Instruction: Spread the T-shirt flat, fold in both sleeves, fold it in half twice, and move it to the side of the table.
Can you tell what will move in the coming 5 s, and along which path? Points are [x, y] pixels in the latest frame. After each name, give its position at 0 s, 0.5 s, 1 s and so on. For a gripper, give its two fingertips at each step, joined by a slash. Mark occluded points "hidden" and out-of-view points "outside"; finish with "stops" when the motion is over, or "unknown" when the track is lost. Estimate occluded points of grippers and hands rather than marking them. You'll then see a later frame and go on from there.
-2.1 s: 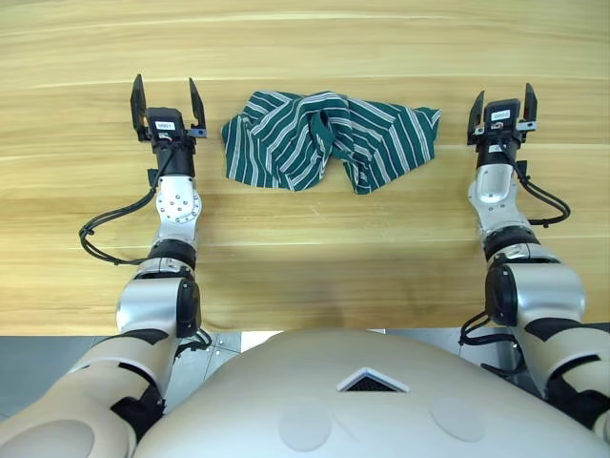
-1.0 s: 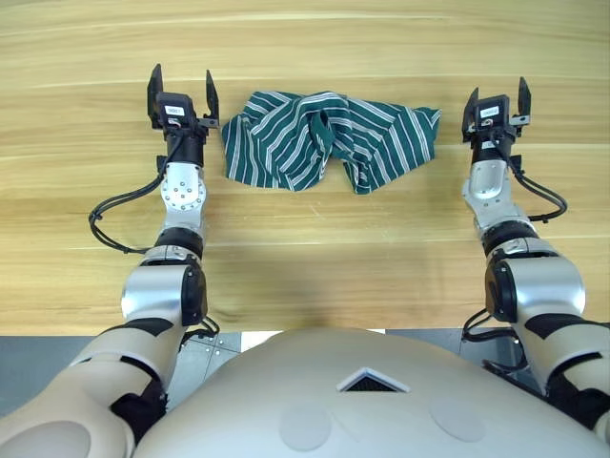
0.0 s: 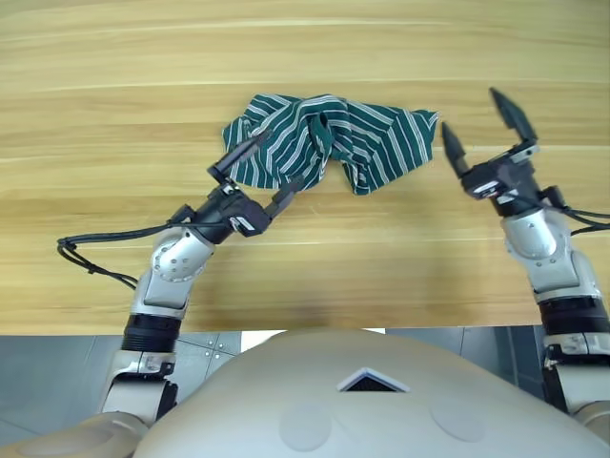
green striped T-shirt: [327, 141] [327, 141] [327, 141] [327, 141] [327, 141] [327, 141] [327, 142] [339, 158] [345, 134] [325, 46] [325, 50]
left gripper: [271, 131]/[304, 177] [278, 140]/[299, 182] [285, 150]/[294, 188] [287, 157]/[290, 190] [286, 161]/[289, 182] [287, 160]/[289, 169] [289, 164]/[291, 171] [281, 172]/[282, 180] [264, 173]/[267, 183] outside [224, 96]/[227, 105]
right gripper: [443, 122]/[491, 88] [428, 151]/[462, 118] [413, 179]/[433, 148] [405, 191]/[416, 160] [400, 181]/[410, 149] [388, 177]/[394, 153] [385, 169]/[387, 160] [421, 160]/[424, 151] [472, 158]/[476, 147] outside outside

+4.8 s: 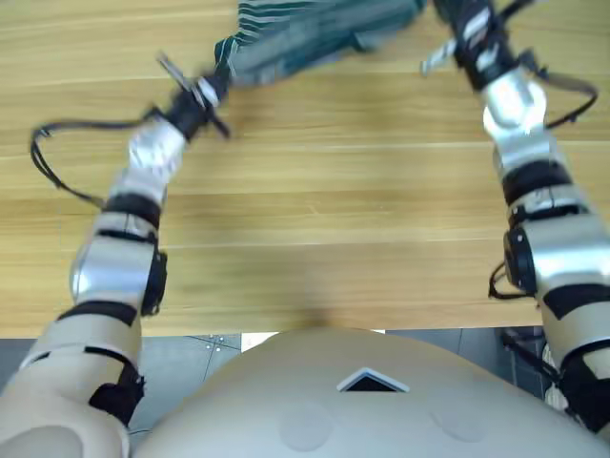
green striped T-shirt: [324, 21] [327, 93] [334, 127] [337, 130] [337, 125] [337, 132] [332, 151] [329, 160] [330, 164] stops
left gripper: [229, 63]/[233, 70] [216, 146]/[220, 157] [209, 172]/[226, 195] [246, 161]/[276, 207] [288, 140]/[301, 190] [305, 175]/[312, 220] [308, 211]/[312, 253] [318, 202]/[332, 255] [172, 109]/[237, 166] [134, 172]/[165, 212] [161, 173]/[182, 208]
right gripper: outside [461, 167]/[461, 158] [442, 184]/[443, 176] [438, 195]/[445, 174] [475, 156]/[496, 136] [434, 177]/[451, 152] [392, 197]/[403, 175] [422, 215]/[440, 190] [399, 250]/[415, 231] [461, 169]/[488, 145] [466, 176]/[492, 154]

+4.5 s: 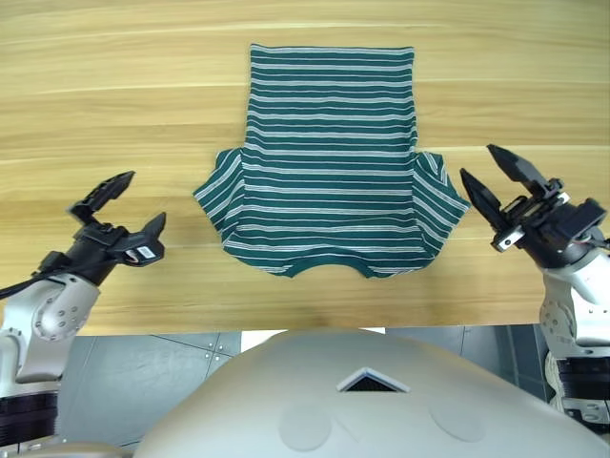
left gripper: [134, 172]/[165, 212] [161, 173]/[182, 208] [188, 175]/[199, 204] [208, 174]/[213, 198] [219, 171]/[223, 188] [230, 168]/[232, 179] [255, 175]/[257, 182] [280, 180]/[285, 194] [283, 175]/[294, 201] [280, 155]/[301, 188] [280, 142]/[306, 176]
right gripper: [461, 169]/[488, 145] [466, 176]/[492, 154] [471, 184]/[497, 163] [471, 190]/[497, 171] [466, 196]/[489, 176] [460, 202]/[482, 181] [455, 206]/[476, 184] [458, 206]/[478, 184] [469, 207]/[488, 189] [470, 221]/[482, 204] [460, 213]/[468, 194]

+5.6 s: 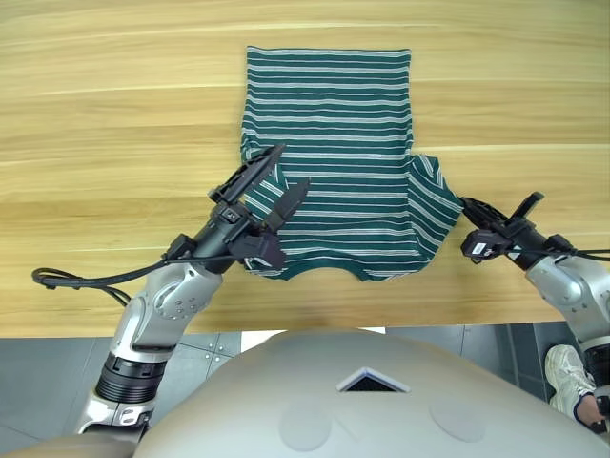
left gripper: [285, 144]/[310, 179] [288, 150]/[310, 183] [291, 155]/[310, 187] [283, 156]/[302, 188] [237, 159]/[257, 190] [200, 183]/[216, 209] [231, 220]/[237, 240] [256, 250]/[254, 264] [257, 256]/[256, 264] [259, 261]/[258, 267] [260, 249]/[260, 254]
right gripper: [459, 204]/[460, 198] [434, 200]/[434, 193] [408, 195]/[407, 188] [389, 197]/[392, 185] [390, 201]/[401, 182] [407, 214]/[419, 194] [420, 238]/[429, 220] [429, 258]/[435, 241] [422, 263]/[425, 244] [420, 265]/[420, 251] [420, 249]/[419, 242]

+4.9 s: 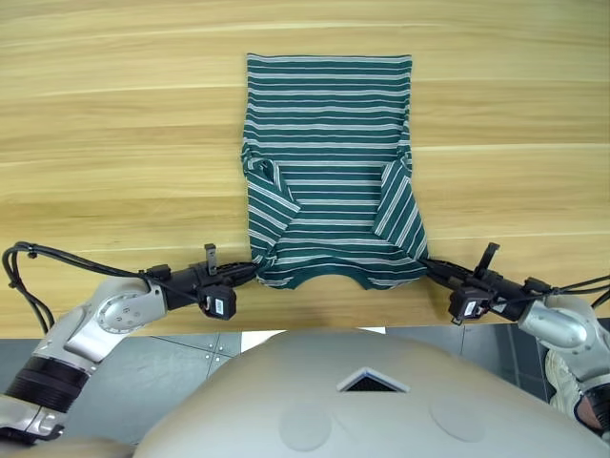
green striped T-shirt: [331, 171] [329, 149] [327, 127] [326, 115] [324, 114] [323, 114] [369, 170] [392, 192] [383, 190] [363, 188] [343, 185]
left gripper: [262, 265]/[261, 270] [253, 185]/[253, 190] [243, 105]/[246, 109] [239, 63]/[243, 68] [213, 55]/[240, 86] [125, 62]/[166, 74] [192, 36]/[229, 65] [331, 104]/[339, 138] [374, 174]/[365, 206] [319, 202]/[313, 234] [264, 231]/[262, 262]
right gripper: [420, 265]/[419, 259] [417, 183]/[418, 177] [414, 101]/[417, 95] [408, 54]/[413, 50] [395, 63]/[421, 31] [276, 140]/[276, 105] [374, 194]/[386, 155] [434, 128]/[477, 84] [442, 107]/[491, 64] [431, 170]/[461, 133] [421, 233]/[431, 202]

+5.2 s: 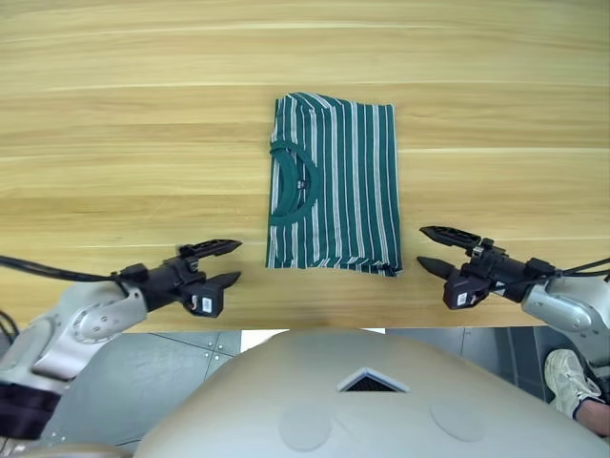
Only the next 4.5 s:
green striped T-shirt: [335, 184] [336, 184] [337, 183] [337, 182] [332, 184] [322, 181] [320, 156] [315, 140] [307, 131] [324, 121]
left gripper: [242, 242]/[241, 273] [263, 246]/[263, 272] [284, 250]/[284, 271] [288, 247]/[287, 257] [280, 258]/[279, 263] [269, 215]/[271, 222] [258, 146]/[261, 153] [238, 108]/[246, 117] [205, 82]/[223, 96] [163, 73]/[186, 84]
right gripper: [417, 258]/[419, 229] [408, 263]/[409, 238] [399, 268]/[398, 247] [396, 264]/[396, 253] [395, 258]/[395, 251] [398, 210]/[401, 202] [384, 137]/[387, 129] [362, 98]/[370, 83] [340, 94]/[359, 59] [357, 71]/[386, 41]

